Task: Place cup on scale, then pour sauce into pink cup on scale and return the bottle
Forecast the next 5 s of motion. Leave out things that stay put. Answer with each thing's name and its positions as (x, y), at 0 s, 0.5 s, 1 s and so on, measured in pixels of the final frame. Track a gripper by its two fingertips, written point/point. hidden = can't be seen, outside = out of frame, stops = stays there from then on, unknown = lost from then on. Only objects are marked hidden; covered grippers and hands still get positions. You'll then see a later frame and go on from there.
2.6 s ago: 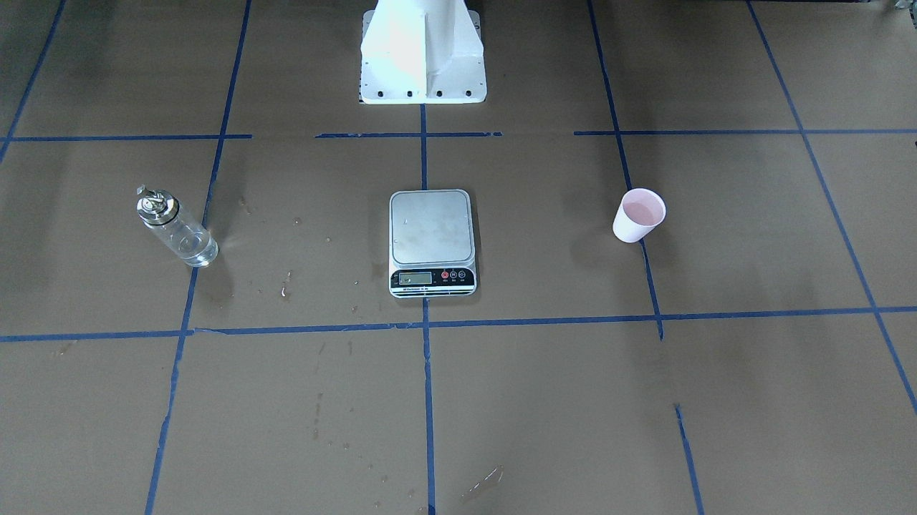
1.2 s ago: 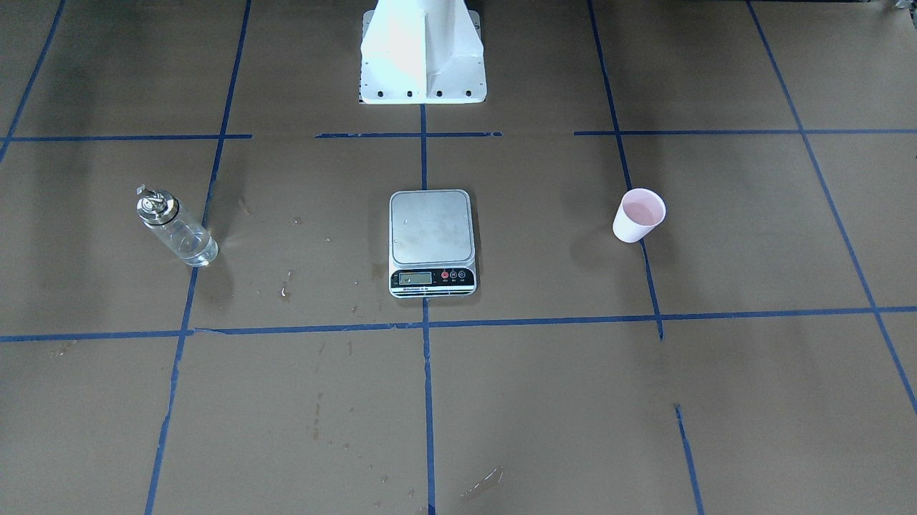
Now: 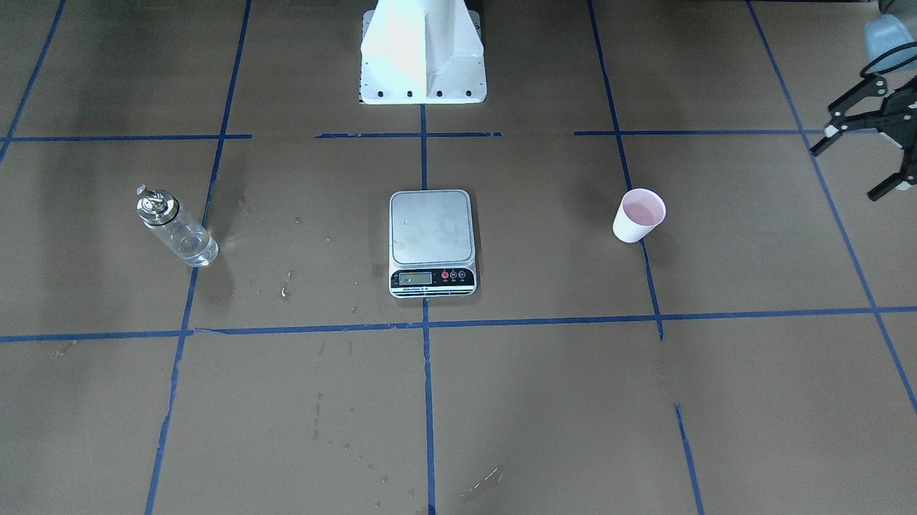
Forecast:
pink cup: (639, 215) (639, 215) (639, 215) (639, 215) (639, 215) (636, 213) (627, 210) (619, 206) (558, 205) (489, 203) (427, 202)
right gripper: (812, 153)/(873, 197) (763, 174)/(816, 204) (713, 196)/(759, 210) (675, 205)/(715, 211) (658, 204)/(690, 209) (652, 204)/(676, 208) (647, 202)/(664, 206) (643, 201)/(651, 203) (582, 199)/(588, 201) (511, 197)/(517, 199) (448, 196)/(454, 198)

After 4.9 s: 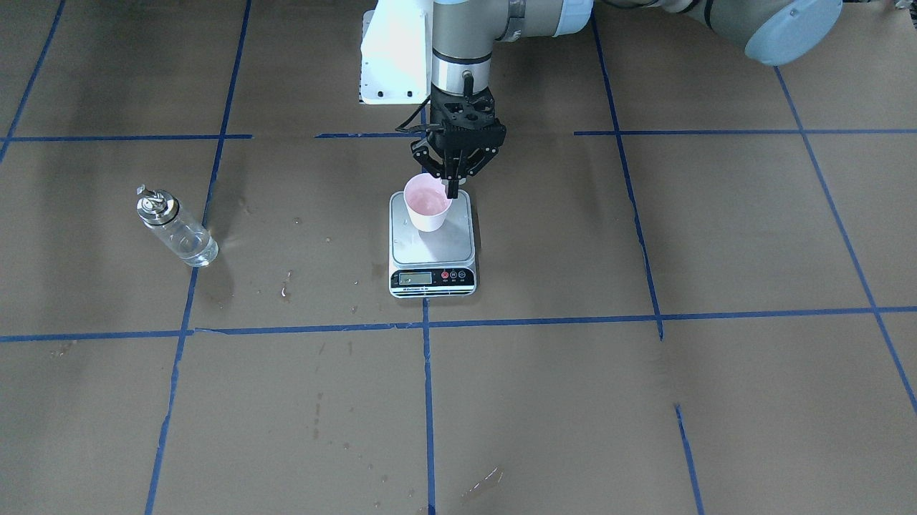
left gripper: outside outside outside outside outside outside (64, 137)/(136, 124) (84, 144)/(150, 130) (104, 151)/(165, 137) (116, 179)/(177, 167) (128, 207)/(189, 197)
right gripper: (449, 196)/(454, 197) (447, 200)/(455, 201) (445, 204)/(456, 205) (526, 197)/(556, 201) (627, 188)/(681, 196) (724, 179)/(800, 190) outside outside outside outside outside

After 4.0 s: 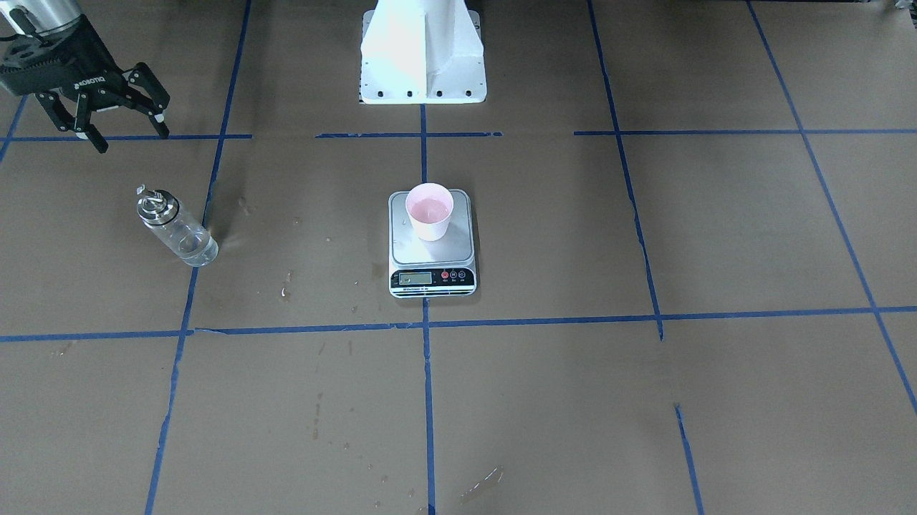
left gripper: (103, 150)/(165, 136) (116, 178)/(177, 166) (128, 206)/(188, 196) (135, 217)/(196, 207) (140, 225)/(202, 215) (144, 227)/(208, 218) (147, 227)/(212, 220) (148, 231)/(211, 223) stops

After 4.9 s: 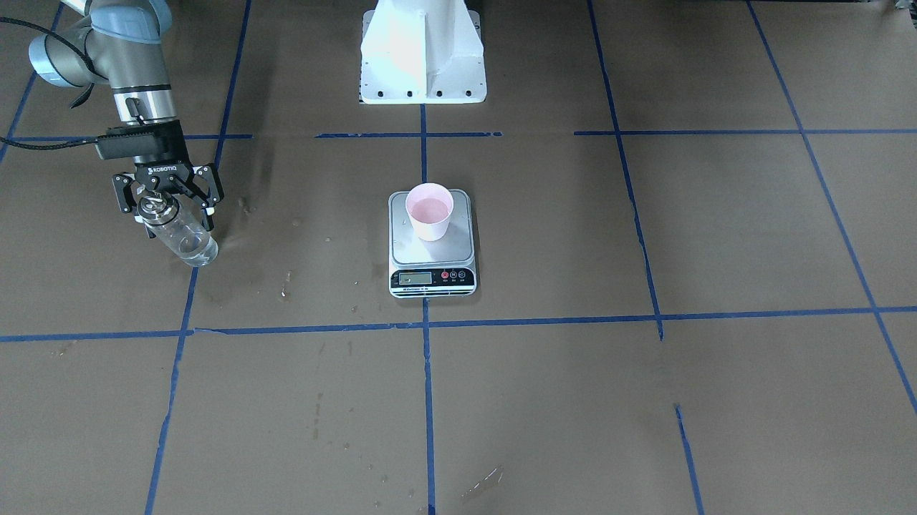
clear glass bottle with metal spout: (178, 229) (181, 230) (184, 231) (192, 237) (206, 248) (221, 257) (246, 242) (272, 226) (297, 212) (303, 217) (309, 222)
left gripper: (150, 236)/(211, 229) (154, 238)/(210, 231) (157, 241)/(209, 234) (166, 247)/(218, 241) (179, 258)/(234, 253) (194, 266)/(250, 263) (226, 247)/(267, 240) (257, 227)/(284, 217) (288, 208)/(301, 195) (299, 212)/(311, 198) (310, 216)/(321, 202)

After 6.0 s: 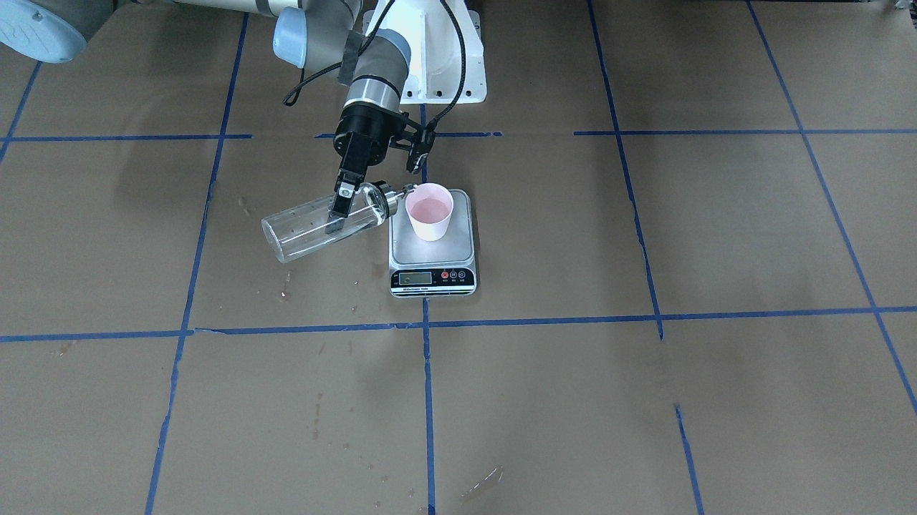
left gripper: (338, 216)/(342, 202) (343, 213)/(343, 200) (345, 212)/(344, 199) (345, 212)/(344, 199) (345, 212)/(344, 199) (345, 212)/(344, 199) (346, 212)/(344, 199) (346, 211)/(344, 199) (344, 211)/(343, 199) (331, 212)/(340, 201) (309, 209)/(337, 203)

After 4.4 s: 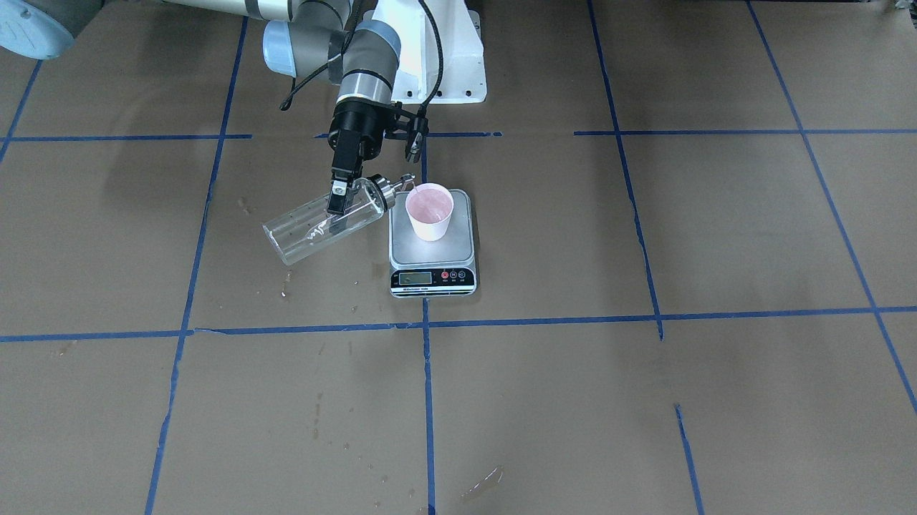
clear glass bottle with metal spout: (330, 219) (320, 212) (310, 204) (302, 201) (300, 207) (285, 216) (245, 228) (204, 240) (189, 246) stops
left gripper: (335, 213)/(341, 200) (314, 210)/(337, 203) (293, 206)/(334, 205) (276, 206)/(330, 209) (275, 215)/(326, 214) (260, 226)/(311, 222) (220, 238)/(270, 234) (180, 251)/(230, 247) (164, 255)/(213, 253) (166, 252)/(214, 252) (168, 246)/(216, 248)

